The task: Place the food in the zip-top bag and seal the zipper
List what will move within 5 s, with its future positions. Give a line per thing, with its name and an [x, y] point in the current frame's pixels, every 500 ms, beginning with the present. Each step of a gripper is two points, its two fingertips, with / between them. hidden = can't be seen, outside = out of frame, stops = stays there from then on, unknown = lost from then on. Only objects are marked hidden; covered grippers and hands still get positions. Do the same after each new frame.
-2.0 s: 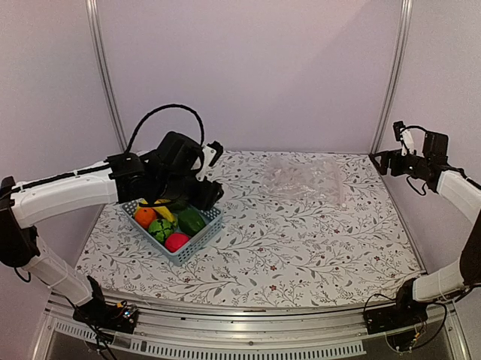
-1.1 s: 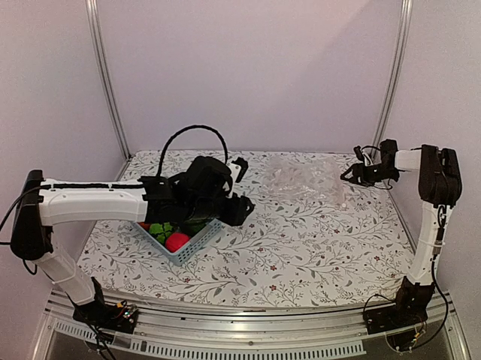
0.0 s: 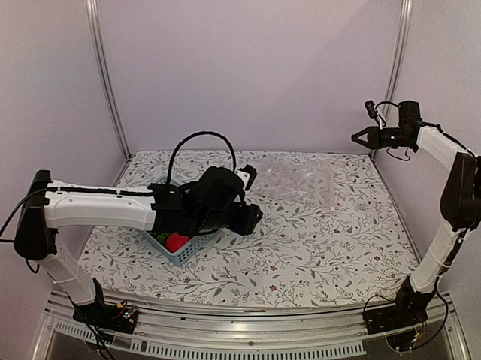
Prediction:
clear zip-top bag: [296, 182] [296, 182] [295, 182] [291, 182] [290, 181] [291, 172] [311, 169] [298, 189] [292, 197] [292, 197] [298, 186]
robot's left gripper: [244, 209]/[261, 216] [240, 189]/[264, 194] [240, 195]/[264, 199] [240, 199]/[263, 203] [239, 202]/[262, 206] [235, 202]/[258, 206] [219, 208]/[242, 214] [198, 204]/[222, 207] [196, 207]/[219, 210] [192, 211]/[215, 213] [177, 213]/[203, 217]
robot's right gripper: [352, 140]/[353, 139] [336, 176]/[342, 179] [328, 180]/[333, 183] [322, 183]/[327, 186] [320, 182]/[323, 184] [325, 166]/[325, 166] [318, 169]/[318, 169] [308, 229]/[310, 217] [313, 230]/[315, 218] [308, 229]/[310, 219] [310, 200]/[310, 200]

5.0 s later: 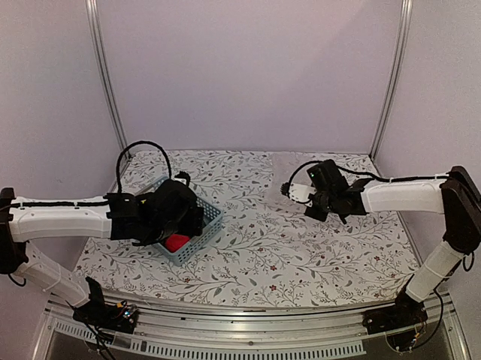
clear zip-top bag: [298, 186] [287, 181] [288, 180] [288, 179] [289, 175] [280, 175] [276, 177] [290, 186] [305, 194] [312, 185] [315, 184]
small green striped watermelon: hidden [161, 230] [161, 230] [161, 225] [181, 195] [237, 171] [266, 183] [267, 187] [284, 187] [329, 198] [331, 199]
robot's left gripper: [177, 213]/[203, 217] [148, 214]/[176, 216] [150, 220]/[173, 224] [155, 225]/[171, 230] [163, 187]/[180, 189] [229, 167]/[242, 167] [256, 180]/[269, 179] [254, 183]/[267, 178] [262, 173]/[281, 165] [250, 155]/[269, 155] [178, 206]/[204, 208]
robot's right gripper: [310, 200]/[310, 200] [300, 196]/[300, 196] [300, 198]/[300, 197] [301, 198]/[301, 198] [299, 182]/[299, 182] [288, 184]/[288, 184] [280, 184]/[280, 184] [285, 178]/[285, 178] [293, 165]/[293, 165] [305, 167]/[305, 167] [314, 170]/[315, 170]

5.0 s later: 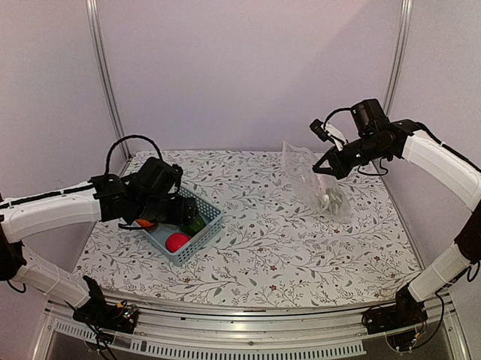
small green striped watermelon: [331, 200] [331, 200] [331, 200] [330, 201] [325, 204] stops
red apple: [177, 243] [174, 244] [183, 219] [235, 175] [283, 168] [310, 196] [336, 218] stops
green bell pepper: [192, 223] [192, 222] [192, 224] [192, 224] [192, 224] [192, 224] [192, 224] [192, 224] [192, 224] [197, 226] [204, 212]
robot's left gripper: [172, 211]/[198, 213] [164, 239]/[187, 242] [174, 221]/[192, 223] [232, 165]/[249, 168] [287, 156]/[304, 159] [285, 156]/[308, 160] [277, 127]/[303, 135] [199, 205]/[221, 211] [172, 217]/[198, 219] [187, 220]/[210, 221] [184, 194]/[204, 196]
robot's right gripper: [314, 170]/[314, 170] [313, 174]/[313, 174] [313, 175]/[313, 175] [313, 175]/[314, 175] [314, 175]/[315, 175] [316, 166]/[317, 166] [321, 164]/[321, 164] [326, 162]/[326, 162] [324, 165]/[324, 165] [323, 169]/[323, 169] [323, 170]/[323, 169]

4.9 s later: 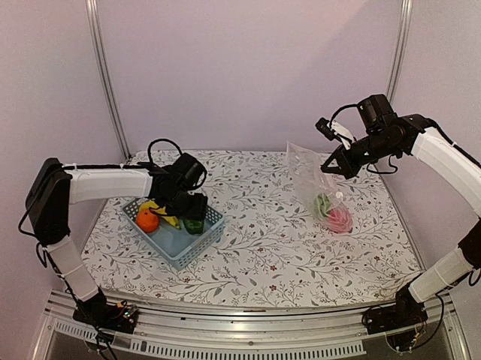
clear zip-top bag: [318, 187] [316, 190] [314, 205] [321, 214] [319, 213] [319, 193] [312, 186] [310, 184] [310, 185] [310, 185] [310, 189]
small green striped watermelon: [325, 205] [323, 208] [310, 217] [324, 224] [324, 226] [321, 214] [307, 197] [302, 191] stops
red apple: [339, 220] [338, 220] [328, 226] [336, 243] [337, 245] [329, 235] [323, 212] [320, 203] stops
green bell pepper: [194, 220] [241, 181] [286, 164] [295, 171] [311, 220] [313, 215] [303, 203] [299, 199] [299, 199] [299, 200] [298, 203]
orange: [147, 220] [147, 220] [147, 220] [147, 220] hidden hidden [147, 220] [148, 220] [154, 215] [177, 191] [241, 170]
robot's left gripper: [185, 212]/[204, 213] [216, 153]/[236, 160] [285, 144]/[305, 161] [283, 147]/[310, 173] [281, 121]/[318, 149] [218, 148]/[253, 163] [149, 203]/[175, 204] [132, 213]/[158, 217] [143, 213]/[161, 217] [161, 187]/[176, 189] [261, 146]/[271, 146]
robot's right gripper: [323, 169]/[323, 169] [321, 172]/[321, 172] [318, 183]/[318, 183] [319, 178]/[319, 178] [316, 178]/[316, 178] [340, 142]/[340, 142] [322, 163]/[322, 163] [322, 170]/[322, 170] [322, 169]/[322, 169] [323, 172]/[323, 171] [322, 174]/[322, 174]

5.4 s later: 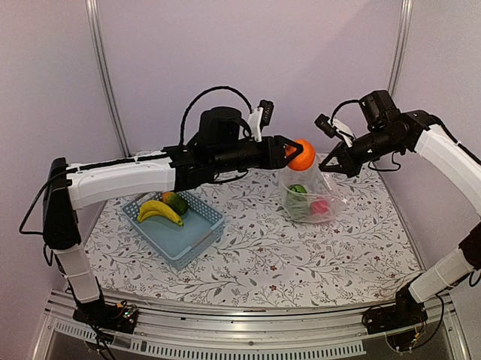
small green striped watermelon: [298, 196] [306, 206] [312, 215] stops
red apple: [320, 208] [324, 222] [328, 233] stops
green bell pepper: [298, 205] [301, 215] [304, 222] stops
orange: [300, 155] [304, 176] [305, 194] stops
yellow banana bunch: [160, 211] [160, 211] [160, 211] [160, 211] [161, 211] [160, 212] [161, 213] [168, 212] [166, 209] [166, 207] [167, 201]
green and orange mango: [174, 203] [174, 203] [174, 203] [175, 203] [176, 202] [177, 201] [177, 201] [180, 199] stops
robot's left gripper: [288, 149]/[300, 148] [283, 146]/[309, 151] [221, 149]/[250, 156] [147, 204]/[166, 199] [156, 208]/[168, 202] [166, 202]/[168, 201] [158, 213]/[174, 207] [162, 224]/[181, 218] [165, 211]/[170, 210] [156, 208]/[174, 201] [160, 219]/[181, 211]
robot's right gripper: [320, 168]/[320, 168] [319, 162]/[319, 162] [318, 170]/[318, 170] [319, 171]/[319, 170] [320, 176]/[320, 176] [319, 177]/[319, 177] [317, 179]/[317, 179] stops

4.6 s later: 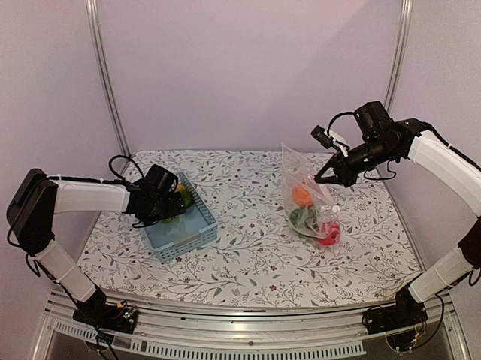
clear zip-top bag: [309, 199] [309, 199] [309, 198] [310, 196] [316, 191] [318, 185] [326, 205] [324, 216] [322, 205] [297, 198] [292, 200]
small green striped watermelon: [310, 216] [310, 216] [311, 216] [312, 214] [314, 211] [313, 205] [334, 223] [337, 240] [334, 229] [294, 212] hidden
red apple: [328, 233] [328, 233] [328, 233] [328, 233] [326, 233] [327, 225] [316, 238] [309, 256] [310, 245] [312, 227] [312, 226]
green bell pepper: [303, 221] [303, 221] [303, 221] [304, 221] [305, 219] [306, 213] [317, 220] [316, 234] [314, 225] [287, 219] [286, 219]
orange: [302, 196] [302, 196] [302, 195] [304, 194] [306, 191] hidden [346, 209] [337, 216] [330, 205] [281, 196] [277, 195]
yellow banana bunch: [166, 207] [165, 199] [168, 187] [236, 143] [317, 155] [319, 171] [318, 168] [310, 158] [291, 145] [258, 162] [272, 194]
robot's left gripper: [156, 216]/[181, 207] [161, 218]/[179, 211] [159, 203]/[174, 197] [227, 169]/[237, 164] [309, 179]/[310, 171] [317, 189]/[312, 173] [311, 189]/[305, 170] [315, 183]/[308, 164] [285, 167]/[293, 155] [238, 182]/[254, 183] [253, 229]/[263, 227]
robot's right gripper: [316, 180]/[316, 180] [316, 183]/[316, 182] [316, 183]/[316, 182] [317, 169]/[317, 169] [322, 157]/[322, 157] [329, 147]/[329, 146] [332, 156]/[332, 155] [330, 164]/[330, 164] [327, 151]/[327, 151] [300, 164]/[300, 164] [294, 179]/[294, 179]

